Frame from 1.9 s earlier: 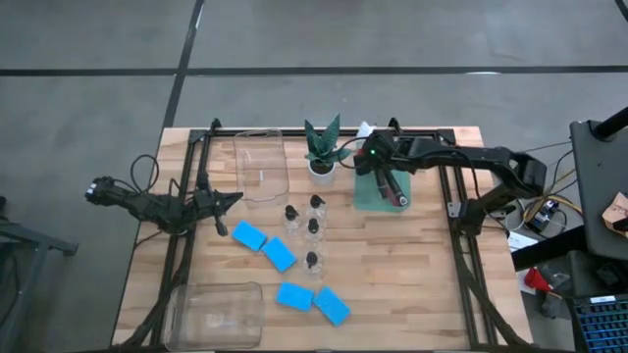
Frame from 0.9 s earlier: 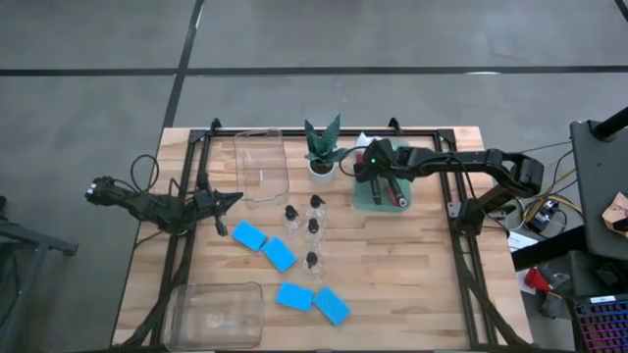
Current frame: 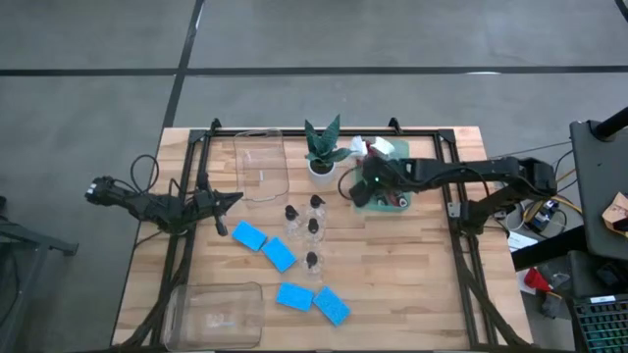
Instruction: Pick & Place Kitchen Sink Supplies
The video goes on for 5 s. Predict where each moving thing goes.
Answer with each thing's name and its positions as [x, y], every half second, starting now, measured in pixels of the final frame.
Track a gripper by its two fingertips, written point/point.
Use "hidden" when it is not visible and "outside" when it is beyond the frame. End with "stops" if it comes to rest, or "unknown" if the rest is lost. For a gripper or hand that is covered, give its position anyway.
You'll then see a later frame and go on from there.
robot's left gripper: [242, 195]/[242, 195] [242, 195]/[242, 195] [242, 195]/[242, 195] [242, 195]/[242, 195] [241, 193]/[241, 193] [244, 202]/[245, 204] [239, 217]/[241, 228] [246, 233]/[245, 245] [245, 235]/[242, 247] [245, 240]/[244, 242] [242, 239]/[242, 239]
robot's right gripper: [356, 187]/[365, 180] [354, 211]/[362, 201] [361, 223]/[365, 214] [363, 219]/[363, 219] [356, 214]/[356, 214] [373, 217]/[373, 217] [389, 220]/[389, 220] [395, 234]/[395, 234] stops

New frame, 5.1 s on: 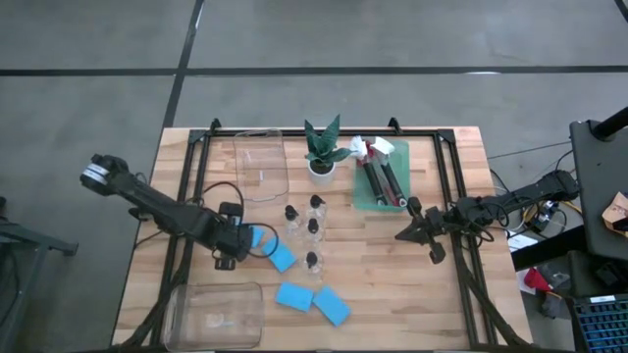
blue sponge: [246, 234] [236, 267] [230, 292] [231, 305] [233, 311] [233, 313] [233, 314] [233, 314] [233, 314] [231, 310] [235, 307]
robot's left gripper: [240, 239]/[240, 239] [230, 269]/[230, 269] [219, 305]/[219, 305] [224, 318]/[224, 318] [226, 318]/[226, 318] [228, 316]/[228, 321] [229, 306]/[227, 318] [257, 258]/[254, 269] [274, 253]/[270, 263] [277, 258]/[273, 267] [275, 254]/[275, 264]

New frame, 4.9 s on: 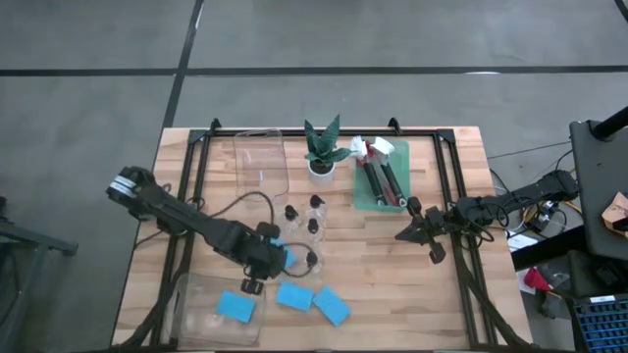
clear pump bottle: [291, 222] [291, 222] [292, 221] [292, 220] [289, 219] [277, 217] [274, 216] [280, 215] [286, 214] [289, 212] [290, 210]
robot's left gripper: [275, 258]/[272, 268] [269, 234]/[273, 242] [267, 238]/[272, 245] [266, 241]/[271, 248] [271, 246]/[271, 246] [252, 238]/[252, 238] [259, 240]/[259, 240] [263, 244]/[263, 244] [266, 238]/[266, 238] [269, 234]/[269, 234] [275, 232]/[275, 232]

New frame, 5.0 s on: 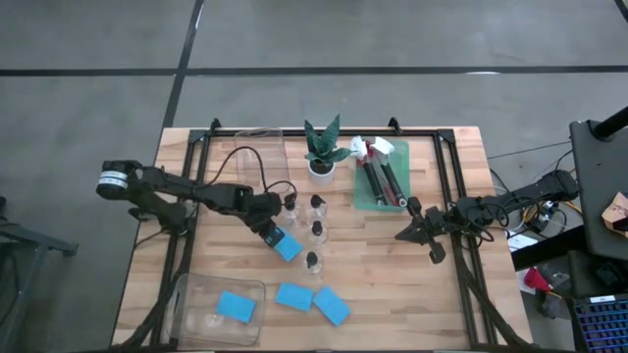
blue sponge: [285, 243] [287, 247] [289, 247] [272, 260] [275, 261] [275, 262] [275, 262] [275, 262] [274, 261] [272, 259] [258, 270]
robot's left gripper: [275, 232]/[275, 232] [280, 237]/[280, 237] [281, 236]/[281, 236] [264, 248]/[264, 248] [264, 244]/[268, 250] [271, 235]/[277, 243] [271, 236]/[276, 245] [256, 244]/[262, 253] [259, 244]/[266, 252] [261, 247]/[265, 252] [262, 248]/[262, 248]

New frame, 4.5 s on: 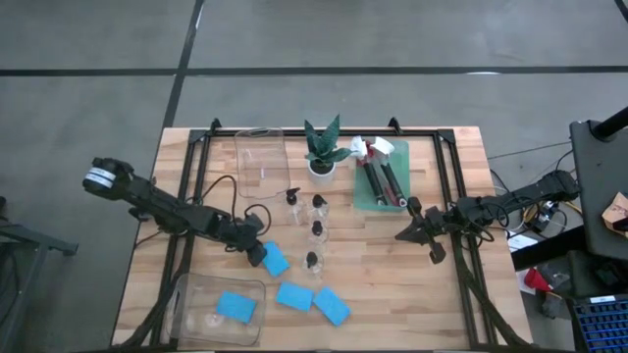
blue sponge: [272, 259] [258, 270] [245, 282] [232, 293] [231, 301] stops
robot's left gripper: [261, 247]/[265, 252] [262, 248]/[262, 248] [248, 244]/[248, 244] [226, 277]/[226, 277] [221, 289]/[221, 289] [222, 286]/[225, 292] [258, 285]/[256, 300] [295, 301]/[294, 313] [305, 310]/[303, 319] [299, 301]/[297, 312] [299, 296]/[296, 306]

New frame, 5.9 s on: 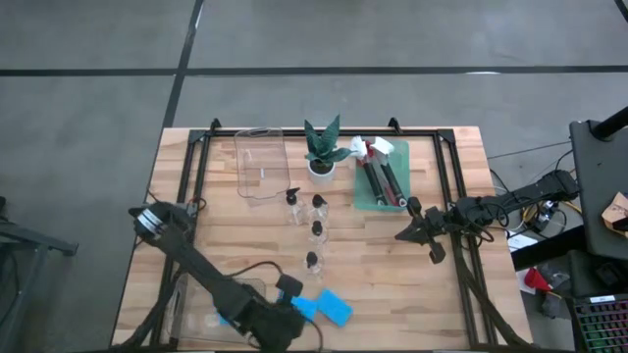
blue sponge: [298, 305] [251, 299] [227, 297] [223, 299] [223, 301] [226, 303] stops
robot's left gripper: [299, 318]/[299, 318] [249, 310]/[249, 310] [234, 309]/[234, 309] [234, 311]/[234, 316] [236, 306]/[236, 322] [280, 317]/[278, 334] [310, 306]/[307, 320] [321, 306]/[317, 316] [320, 304]/[316, 313] [320, 306]/[319, 307] [313, 310]/[313, 310]

